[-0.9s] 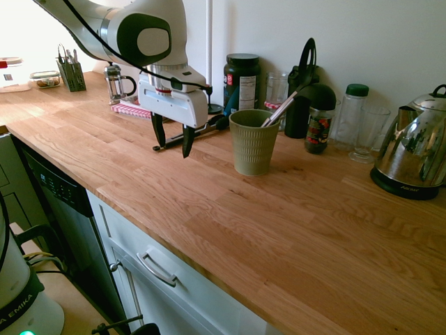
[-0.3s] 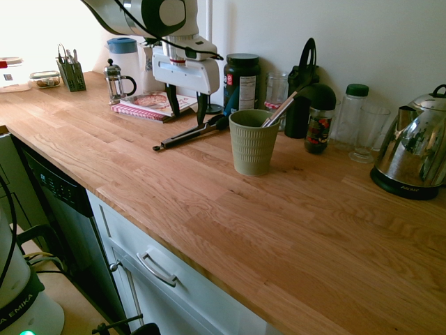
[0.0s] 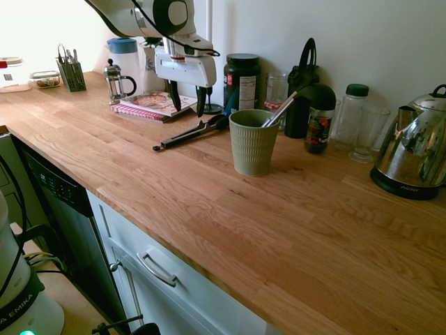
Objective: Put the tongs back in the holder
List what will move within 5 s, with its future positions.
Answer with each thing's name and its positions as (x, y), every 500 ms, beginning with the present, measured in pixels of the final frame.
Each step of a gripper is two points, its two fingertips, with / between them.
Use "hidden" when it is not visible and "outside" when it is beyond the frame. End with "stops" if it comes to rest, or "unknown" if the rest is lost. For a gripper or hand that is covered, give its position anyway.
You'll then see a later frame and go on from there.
black and steel tongs: (195, 132) (195, 132) (195, 132) (194, 132) (193, 132) (194, 130) (194, 110) (195, 64) (215, 11) (235, 22) (255, 33)
gripper: (200, 114)/(181, 109) (205, 119)/(187, 113) (206, 126)/(188, 120) (204, 129)/(189, 125) (202, 129)/(193, 126) (197, 128)/(197, 128) (197, 103)/(197, 103) (197, 61)/(197, 61) outside outside (276, 13)/(276, 13)

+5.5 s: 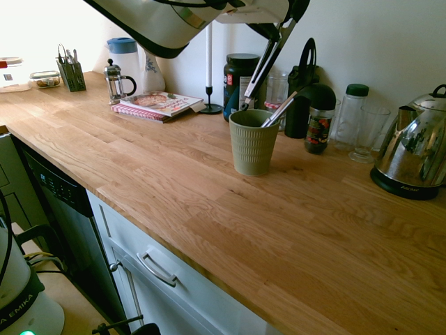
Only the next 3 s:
black and steel tongs: (275, 43) (269, 71) (266, 84) (264, 96) (265, 99) stops
gripper: (273, 39)/(273, 39) (266, 65)/(266, 65) (262, 81)/(262, 81) (258, 94)/(258, 94) (255, 89)/(251, 88) (246, 39)/(233, 37) (192, 82)/(169, 77)

